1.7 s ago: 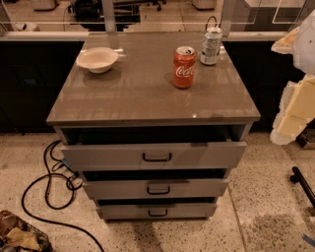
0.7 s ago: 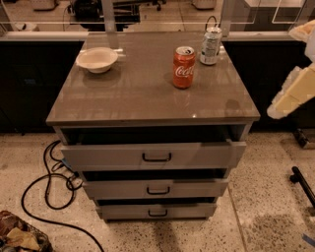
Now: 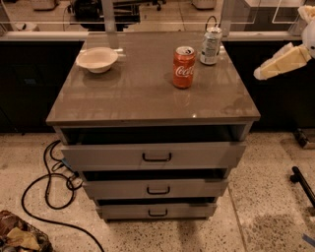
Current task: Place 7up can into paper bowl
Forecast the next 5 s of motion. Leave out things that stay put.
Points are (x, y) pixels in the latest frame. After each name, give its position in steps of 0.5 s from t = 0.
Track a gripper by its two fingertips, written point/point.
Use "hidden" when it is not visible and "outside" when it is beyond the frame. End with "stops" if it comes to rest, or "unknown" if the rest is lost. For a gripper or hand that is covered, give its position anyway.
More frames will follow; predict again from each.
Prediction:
silver 7up can: (211, 46) (211, 46) (211, 46) (211, 46) (211, 46) (211, 46) (211, 46) (211, 46) (209, 47) (207, 47) (205, 47)
robot gripper with yellow fingers: (256, 74)/(300, 10) (250, 68)/(296, 9) (240, 62)/(285, 12) (227, 56)/(269, 17) (219, 54)/(257, 23) (214, 52)/(249, 28) (207, 51)/(240, 29) (200, 50)/(231, 31) (197, 49)/(222, 33) (197, 46)/(212, 35) (195, 45)/(205, 37)

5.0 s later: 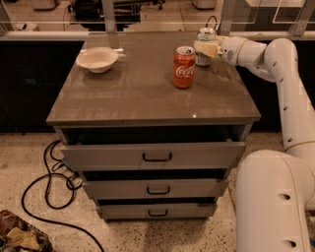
silver 7up can: (205, 47) (204, 47) (205, 40) (205, 27) (201, 13) (188, 8) (168, 12) (166, 12) (153, 11) (138, 13) (127, 19)
robot gripper with yellow fingers: (195, 45)/(205, 37) (195, 45)/(204, 37) (195, 37)/(204, 29) (195, 24)/(204, 17) (191, 8)/(200, 1) (177, 4)/(186, 0) (156, 7)/(165, 1) (154, 7)/(163, 0) (141, 6)/(150, 0) (126, 8)/(135, 2) (115, 14)/(124, 7)

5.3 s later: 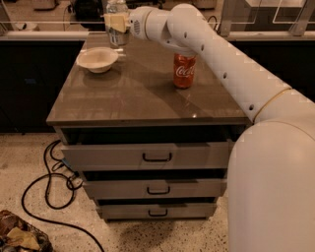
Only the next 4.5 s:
silver 7up can: (118, 24) (104, 27) (100, 28) (100, 31) (99, 35) (97, 38) (96, 40) (97, 44) (96, 44) (97, 48)
robot gripper with yellow fingers: (105, 19)/(115, 12) (91, 23)/(101, 17) (86, 25)/(96, 18) (87, 29)/(97, 22) (87, 33)/(97, 26) (85, 36)/(95, 28) (84, 39)/(94, 31) (85, 42)/(96, 33) (84, 43)/(96, 33) (79, 45)/(100, 32)

